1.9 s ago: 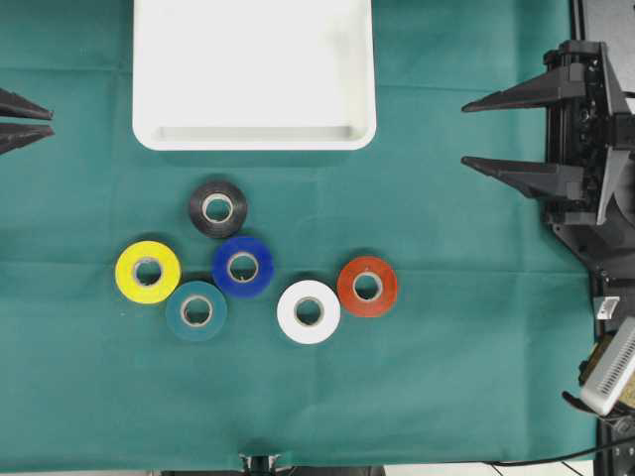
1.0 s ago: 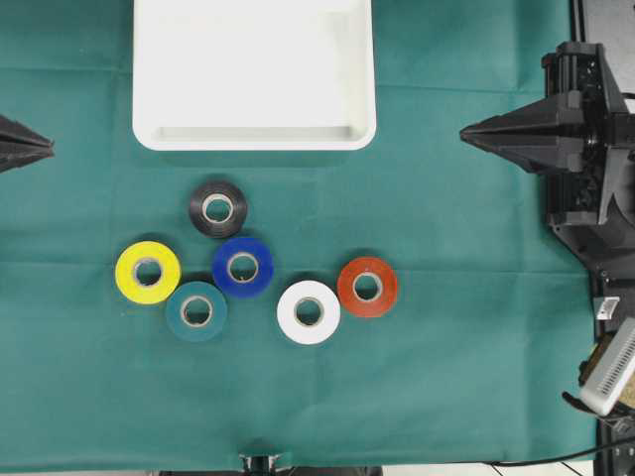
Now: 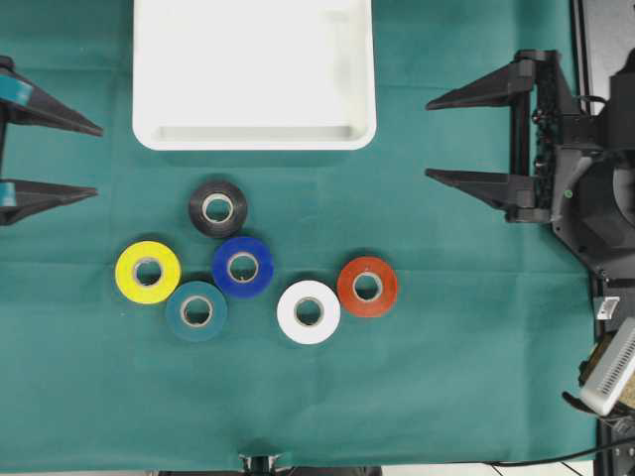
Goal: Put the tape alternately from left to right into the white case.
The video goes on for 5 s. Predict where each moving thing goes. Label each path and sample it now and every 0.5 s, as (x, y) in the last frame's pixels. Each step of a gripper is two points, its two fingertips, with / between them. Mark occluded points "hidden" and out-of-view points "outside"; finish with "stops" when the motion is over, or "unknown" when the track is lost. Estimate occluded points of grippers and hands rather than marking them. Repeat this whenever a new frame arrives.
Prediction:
robot's left gripper: (102, 128)/(94, 199) (141, 128)/(137, 195) (171, 144)/(169, 206) (182, 151)/(180, 210) stops
robot's right gripper: (434, 179)/(433, 104) (389, 183)/(389, 111) (355, 190)/(357, 121) (326, 196)/(330, 131) (322, 197)/(325, 133) (322, 204)/(324, 139) (330, 256)/(324, 191) (338, 275)/(332, 211) (326, 291)/(323, 230) (310, 310)/(308, 251) (307, 313)/(306, 256)

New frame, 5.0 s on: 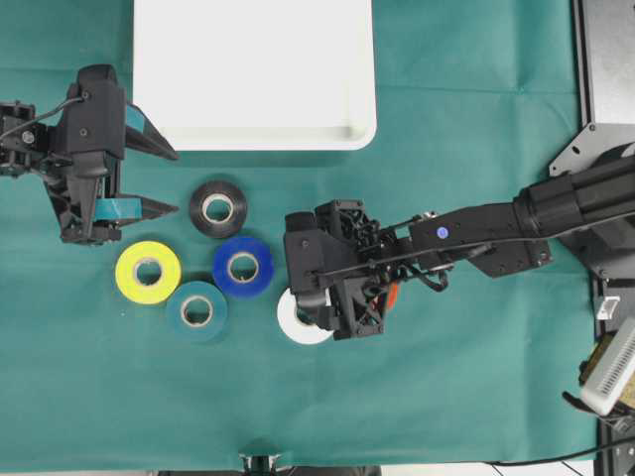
white tape roll: (309, 311) (309, 309) (308, 297) (306, 270) (303, 244) (305, 165) (322, 85) (325, 37) (324, 26) (317, 33) (317, 33)
robot's right gripper: (306, 314)/(306, 257) (307, 309)/(307, 262) (306, 291)/(306, 283) (307, 288)/(307, 281) (301, 251)/(302, 243) (303, 150)/(305, 143) (324, 62)/(327, 55) (328, 17)/(332, 11) (329, 10)/(333, 3) (315, 30)/outside (303, 59)/(329, 4)

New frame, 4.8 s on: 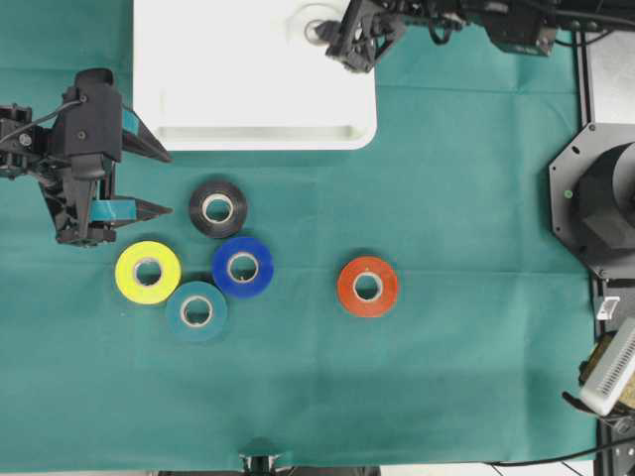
teal tape roll: (196, 310) (196, 310) (196, 310) (196, 310) (196, 310) (196, 310) (196, 310) (196, 310) (197, 309) (198, 307) (190, 324)
robot's left gripper: (171, 156)/(170, 213) (171, 156)/(170, 213) (171, 156)/(170, 213) (171, 159)/(170, 217) (174, 216)/(171, 272) (180, 246)/(177, 302) (199, 255)/(199, 307) (197, 257)/(198, 308) (203, 259)/(204, 309) (199, 277)/(200, 293) (196, 286)/(196, 302)
robot's right gripper: (312, 34)/outside (299, 108)/(318, 48) (311, 196)/(314, 131) (324, 213)/(324, 149) stops

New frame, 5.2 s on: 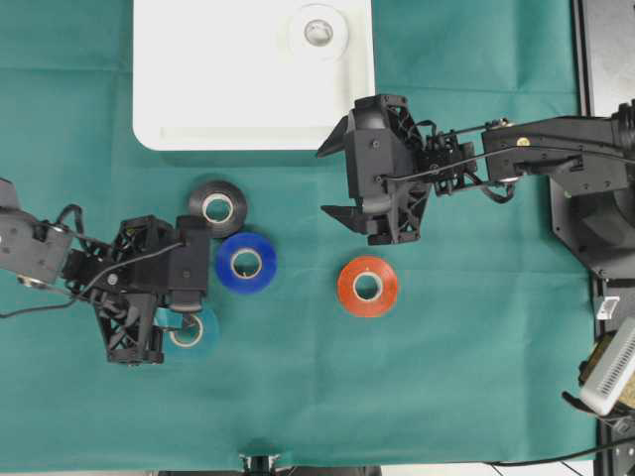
teal tape roll: (187, 330) (189, 330) (200, 266) (192, 188) (184, 109) (180, 55) (183, 35) (189, 29) stops
robot's left gripper: (196, 300)/(195, 317) (200, 303)/(198, 321) (207, 239)/(208, 257) (206, 156)/(208, 173) (190, 67)/(194, 83) (179, 20)/(184, 36) (183, 1)/(189, 17) outside/(197, 38) outside/(198, 37) (177, 25)/(190, 94) (168, 87)/(177, 156)

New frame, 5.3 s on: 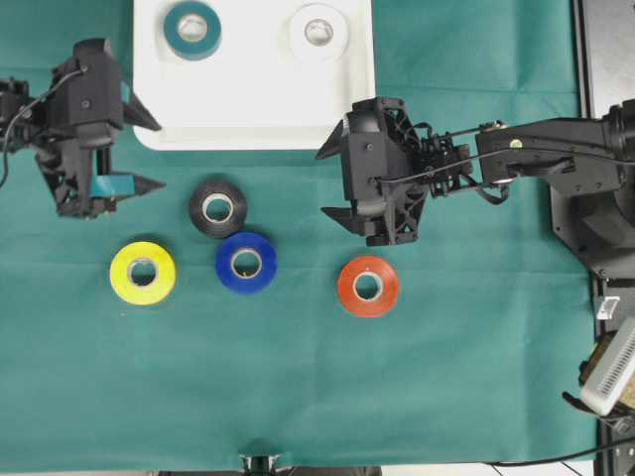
robot's left gripper: (160, 120)/(164, 190) (150, 138)/(152, 208) (150, 141)/(153, 210) (149, 141)/(151, 210) (147, 142)/(149, 211) stops
robot's right gripper: (325, 217)/(324, 154) (324, 217)/(324, 154) (293, 221)/(296, 158) (249, 239)/(255, 177) (215, 235)/(231, 176) (201, 242)/(221, 184) (195, 251)/(215, 195) (196, 253)/(217, 198) (193, 247)/(219, 200) (205, 232)/(218, 209) (209, 223)/(212, 218)

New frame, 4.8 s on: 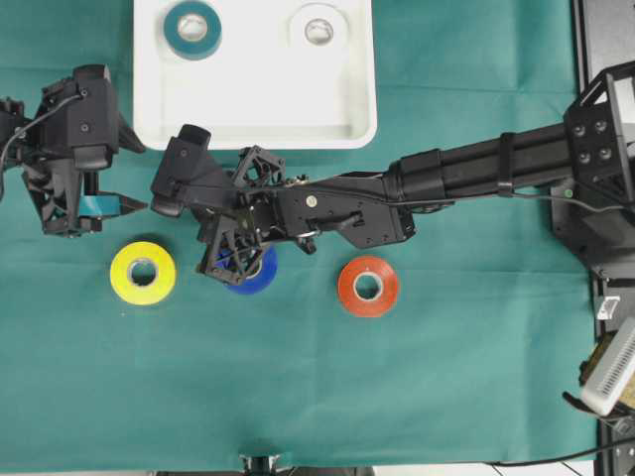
black tape roll: (219, 204) (219, 204) (221, 203) (231, 178) (243, 125) (251, 93) (251, 94) stops
robot's right gripper: (210, 223)/(213, 218) (209, 223)/(212, 218) (211, 222)/(214, 217) (219, 199)/(222, 193) (233, 122)/(237, 117) (244, 112)/(248, 107) (239, 111)/(242, 106) (229, 133)/(260, 87) (227, 128)/(259, 82) (235, 165)/(263, 113) (269, 226)/(288, 169)

